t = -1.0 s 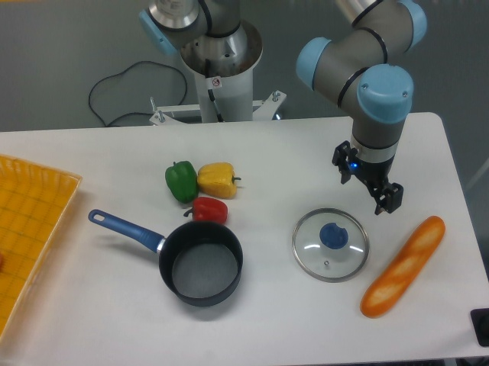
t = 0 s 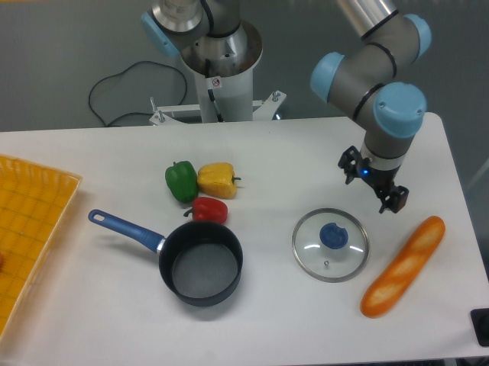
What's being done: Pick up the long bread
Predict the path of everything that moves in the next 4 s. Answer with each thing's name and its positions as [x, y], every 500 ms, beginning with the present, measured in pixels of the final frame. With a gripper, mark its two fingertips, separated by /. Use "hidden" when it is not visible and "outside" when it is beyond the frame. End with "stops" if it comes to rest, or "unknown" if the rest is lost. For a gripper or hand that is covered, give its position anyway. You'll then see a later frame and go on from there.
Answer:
long orange baguette: [403, 266] [403, 266] [403, 266] [403, 266] [403, 266] [402, 268] [400, 273] [393, 262] [386, 251]
gripper: [381, 208]/[350, 182] [402, 210]/[369, 186] [429, 229]/[395, 205] [445, 243]/[411, 219] [448, 248]/[414, 225] [436, 245]/[415, 231] [423, 235]/[423, 235] [427, 230]/[427, 230] [425, 212]/[425, 212]

